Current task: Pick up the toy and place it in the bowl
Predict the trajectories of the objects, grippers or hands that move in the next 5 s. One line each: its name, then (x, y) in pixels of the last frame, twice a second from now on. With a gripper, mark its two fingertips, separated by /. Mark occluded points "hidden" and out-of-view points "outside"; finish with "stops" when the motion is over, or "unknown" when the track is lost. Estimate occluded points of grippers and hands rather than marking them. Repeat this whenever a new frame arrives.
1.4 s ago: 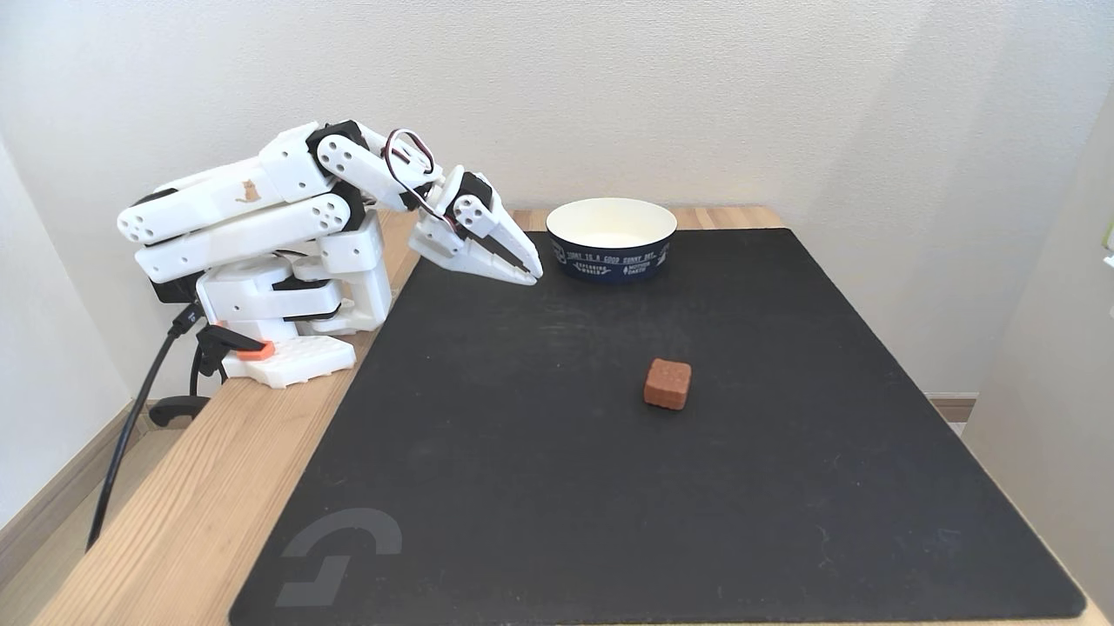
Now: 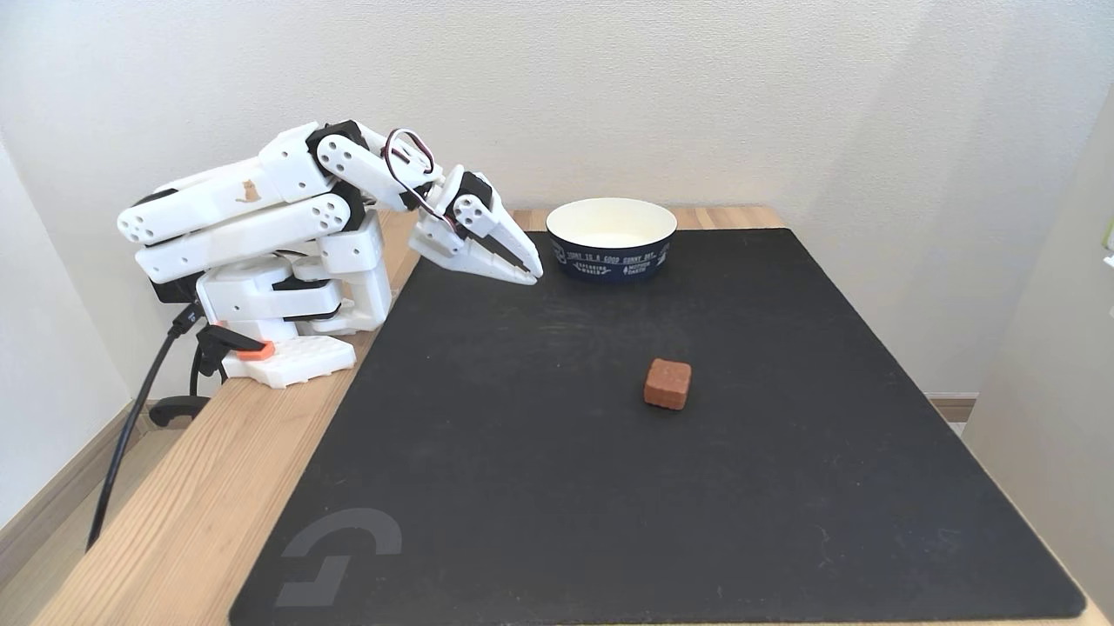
brown toy cube: (667, 384) (667, 384) (667, 384) (667, 384) (667, 384) (654, 382) (674, 329) (628, 227) (604, 219) (611, 252) (611, 252)
white robot gripper: (533, 283)/(541, 275) (533, 289)/(566, 245) (550, 288)/(615, 236) (599, 322)/(690, 310) (634, 377)/(733, 395) (632, 380)/(692, 395) (654, 330)/(701, 339) (608, 229)/(650, 224) (587, 224)/(623, 212) (635, 151)/(686, 108) (578, 228)/(585, 219)

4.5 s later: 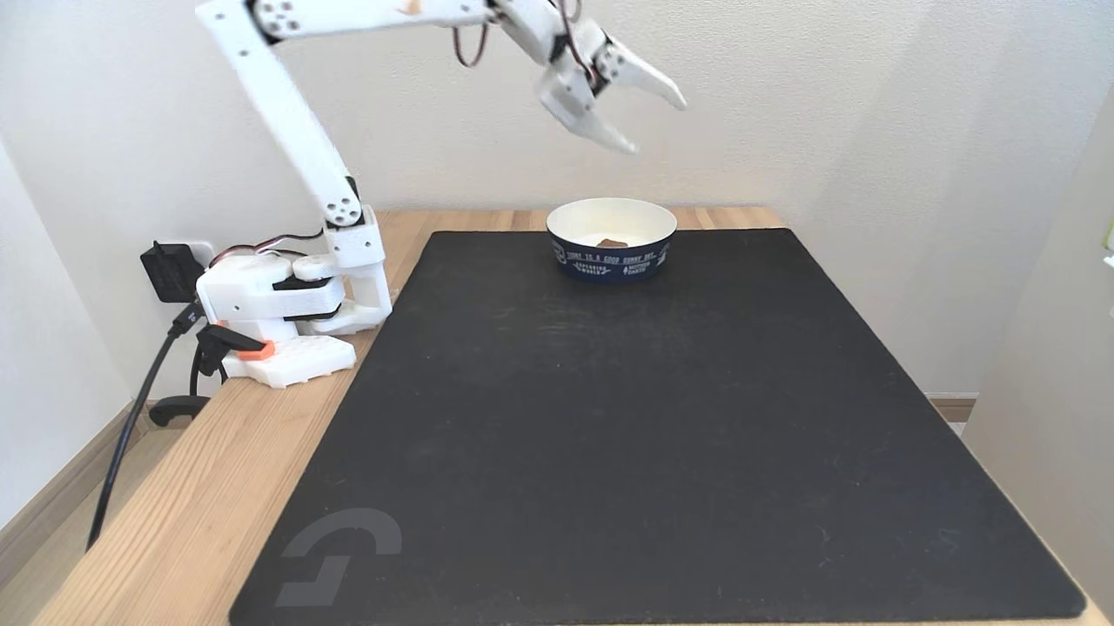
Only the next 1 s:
white robot gripper: (635, 151)/(686, 108) (578, 228)/(585, 219) (547, 268)/(555, 259)

